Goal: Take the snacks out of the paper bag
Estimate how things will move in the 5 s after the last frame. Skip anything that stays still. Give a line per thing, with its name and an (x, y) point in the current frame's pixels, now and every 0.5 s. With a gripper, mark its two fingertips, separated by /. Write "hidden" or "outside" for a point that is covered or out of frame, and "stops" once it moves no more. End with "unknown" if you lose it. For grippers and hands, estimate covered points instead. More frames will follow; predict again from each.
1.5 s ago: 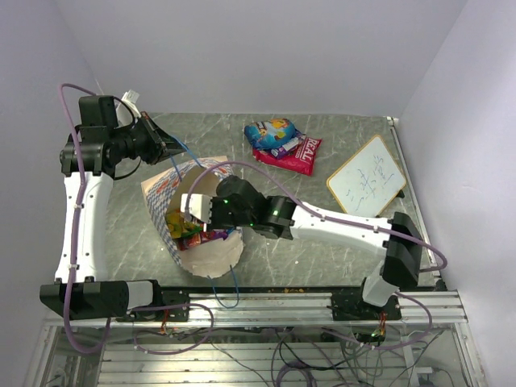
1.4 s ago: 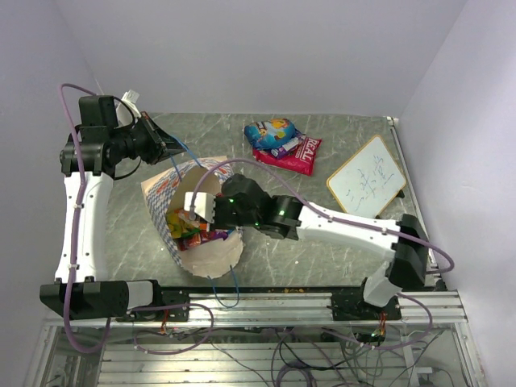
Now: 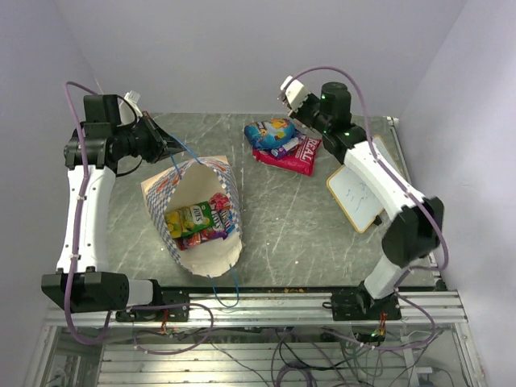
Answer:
orange snack packet: (300, 119) (289, 127) (282, 129) (277, 131) stops
robot's left gripper: (185, 147)/(185, 147) (186, 150)/(186, 150) (186, 148)/(186, 148) (186, 151)/(186, 151) (190, 165)/(190, 165) (191, 173)/(191, 173) (190, 174)/(190, 174) (190, 173)/(190, 173) (188, 168)/(188, 168) (187, 174)/(187, 174) (187, 175)/(187, 175)
robot's right gripper: (296, 103)/(297, 102) (290, 112)/(290, 111) (271, 145)/(271, 145) (266, 149)/(269, 140) (259, 189)/(265, 177) (280, 227)/(288, 214) (242, 237)/(247, 220) (209, 268)/(212, 248) (199, 255)/(198, 238) (193, 247)/(190, 232) (187, 242)/(185, 228)

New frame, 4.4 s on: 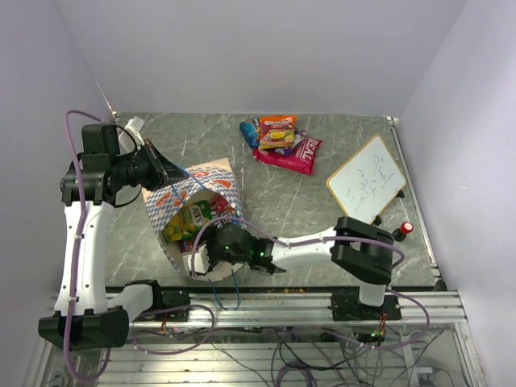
green and yellow candy packet: (188, 221) (188, 220) (189, 218) (192, 217) (199, 220) (201, 242) (209, 221) (242, 144) (277, 117) (269, 119) (266, 127)
robot's left gripper: (187, 174)/(187, 174) (187, 175)/(187, 175) (188, 176)/(188, 176) (188, 176)/(188, 176) (187, 174)/(187, 174) (188, 166)/(188, 166) (189, 166)/(189, 166) (190, 165)/(190, 165) (189, 152)/(189, 152) stops
robot's right gripper: (195, 249)/(192, 234) (188, 242)/(185, 228) (185, 235)/(184, 222) (185, 222)/(184, 220) (192, 220)/(192, 219) (211, 237)/(211, 235) (219, 224)/(220, 223) (272, 129)/(274, 127) (286, 112)/(286, 111) (280, 112)/(281, 111) (272, 126)/(272, 125)

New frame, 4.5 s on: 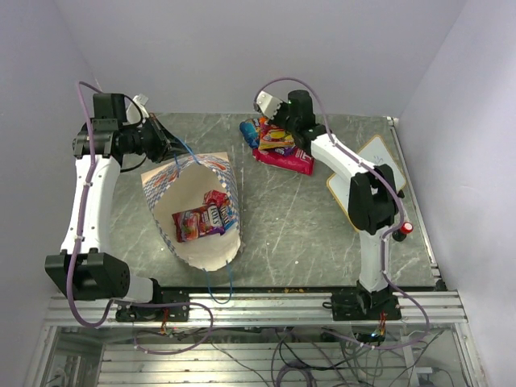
green and yellow candy packet: (269, 119) (266, 127) (261, 134) (249, 135) (236, 136) (227, 136) stops
purple candy packet: (199, 223) (199, 223) (199, 223) (199, 224) (199, 224) (199, 224) (199, 224) (199, 224) (199, 224) (199, 225) (198, 235)
robot's left gripper: (190, 149)/(190, 149) (190, 152)/(190, 152) (188, 152)/(188, 152) (190, 159)/(190, 159) (191, 164)/(191, 164) (191, 167)/(191, 167) (191, 169)/(191, 169) (190, 172)/(190, 172) stops
robot's right gripper: (280, 112)/(281, 111) (272, 126)/(273, 125) (262, 142)/(269, 131) (266, 178)/(275, 161) (258, 225)/(264, 203) (232, 244)/(232, 220) (209, 263)/(205, 244) (200, 251)/(197, 236) (202, 240)/(202, 226) (200, 229)/(199, 228) (208, 236)/(208, 234)

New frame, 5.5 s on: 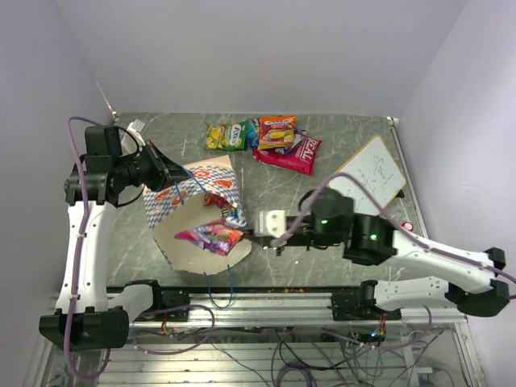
checkered paper bag: (197, 215) (197, 215) (197, 215) (195, 214) (191, 218) (187, 220) (194, 217) (201, 217) (205, 220) stops
purple candy packet: (211, 238) (235, 138) (231, 122) (226, 134) (226, 143) stops
blue M&M's packet: (230, 218) (230, 218) (230, 218) (228, 218) (221, 221) (214, 225) (219, 219) (225, 215) (229, 212) (229, 212) (227, 208)
small red candy packet: (215, 199) (215, 199) (214, 200) (214, 200) hidden (201, 209) (204, 210) (206, 212) stops
robot's left gripper: (192, 174)/(192, 174) (190, 174)/(190, 174) (187, 183)/(187, 183) (186, 187)/(186, 187) (185, 190)/(185, 190) (189, 182)/(189, 182) (193, 157)/(193, 157) (218, 156)/(218, 156) (217, 160)/(217, 160) stops
robot's right gripper: (235, 232)/(235, 230) (271, 128)/(272, 126) (243, 122)/(243, 121) (231, 133)/(232, 132) (232, 151)/(237, 136) (254, 155)/(270, 130) (269, 214)/(282, 190) (230, 267)/(230, 240) (234, 236)/(234, 218) (235, 240)/(232, 220) (229, 221)/(229, 216)

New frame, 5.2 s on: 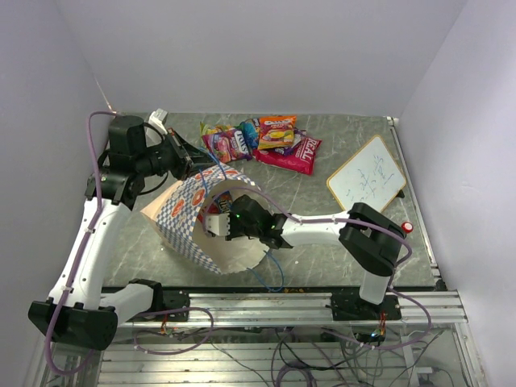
checkered paper bag: (206, 220) (206, 220) (206, 220) (207, 220) (207, 220) (207, 217) (208, 214) (211, 214) (215, 219) stops
blue M&M's packet: (226, 206) (224, 208) hidden (222, 206) (221, 207) (233, 202) (249, 170) (258, 122) (254, 117) (242, 126) (235, 130)
small red candy packet: (208, 213) (207, 214) (207, 219) (207, 224) (206, 222) (206, 218) (206, 215) (206, 216) (207, 218) hidden hidden
robot's left gripper: (218, 161)/(218, 161) (219, 162)/(219, 162) (219, 162)/(219, 162) (219, 163)/(219, 163) (219, 163)/(219, 163) (218, 163)/(218, 163) (211, 162)/(211, 162) (208, 170)/(208, 170) (233, 203)/(233, 203) (231, 207)/(231, 207) (229, 204)/(229, 204)
robot's right gripper: (229, 219)/(229, 218) (227, 224)/(228, 215) (219, 220)/(228, 200) (221, 221)/(226, 212) (226, 220)/(227, 219) (237, 225)/(237, 224) (260, 186)/(260, 185) (275, 116)/(276, 116) (257, 125)/(258, 124) (241, 131)/(241, 131) (227, 141)/(234, 136)

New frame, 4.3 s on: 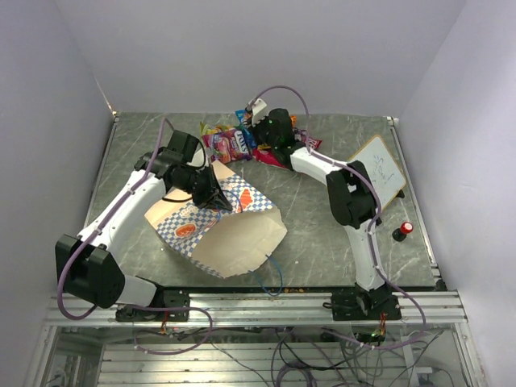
checkered paper bag: (217, 222) (216, 220) (215, 217) (215, 216) (214, 214) (213, 212) (212, 212) (204, 209) (198, 208) (212, 204) (227, 200)
blue M&M's packet: (245, 123) (239, 128) (232, 133) stops
robot's left gripper: (232, 208)/(232, 208) (230, 207)/(230, 207) (227, 202)/(227, 202) (225, 197)/(225, 197) (220, 181)/(220, 181) (219, 178)/(219, 178) (221, 177)/(221, 177) (224, 174)/(224, 174) (221, 178)/(221, 178) (213, 186)/(213, 186) (218, 180)/(218, 180)
robot's right gripper: (247, 129)/(248, 128) (234, 136)/(235, 135) (231, 139)/(245, 129) (278, 159)/(298, 145) (257, 236)/(265, 215) (221, 240)/(226, 222) (203, 233)/(210, 210) (191, 220)/(201, 197) (196, 199)/(197, 196) (219, 203)/(220, 202) (228, 215)/(229, 214)

